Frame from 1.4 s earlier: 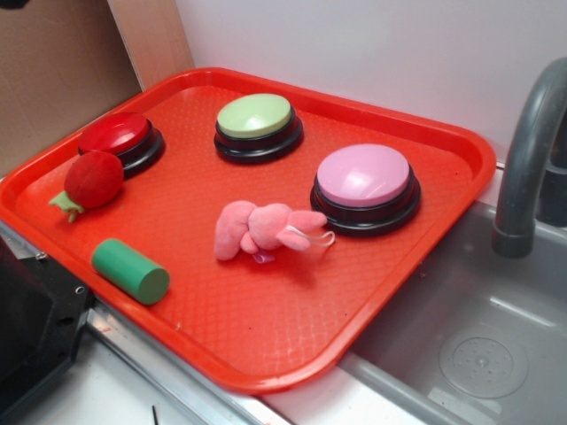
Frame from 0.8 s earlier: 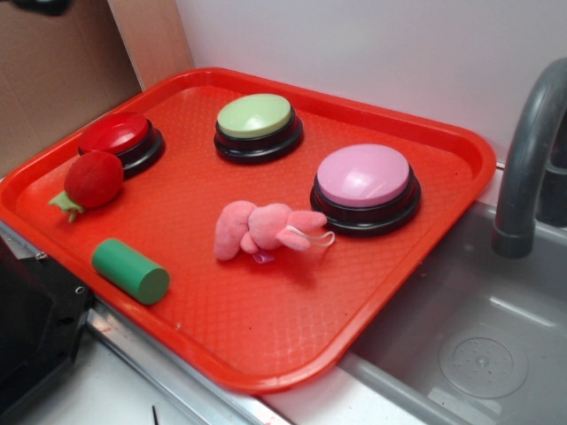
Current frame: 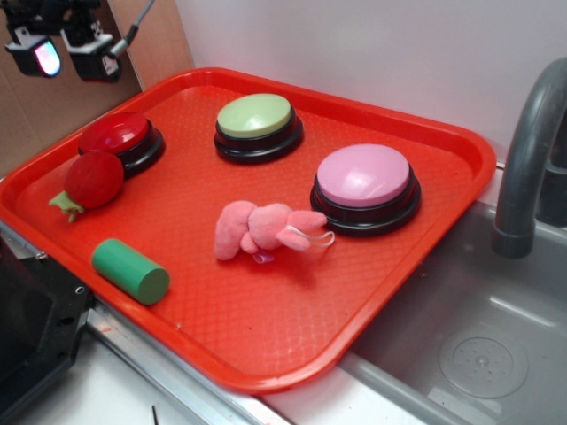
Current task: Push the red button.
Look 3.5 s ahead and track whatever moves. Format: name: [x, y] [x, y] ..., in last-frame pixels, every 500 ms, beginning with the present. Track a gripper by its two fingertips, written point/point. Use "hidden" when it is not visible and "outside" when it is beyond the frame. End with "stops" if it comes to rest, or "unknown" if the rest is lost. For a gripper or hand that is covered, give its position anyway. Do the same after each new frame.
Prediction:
robot's right gripper: [58, 77]/[108, 82] [75, 110]/[116, 123] [91, 124]/[130, 139] [93, 125]/[131, 141] [75, 105]/[116, 120] [70, 89]/[111, 105] [74, 74]/[115, 91] [76, 63]/[118, 81]

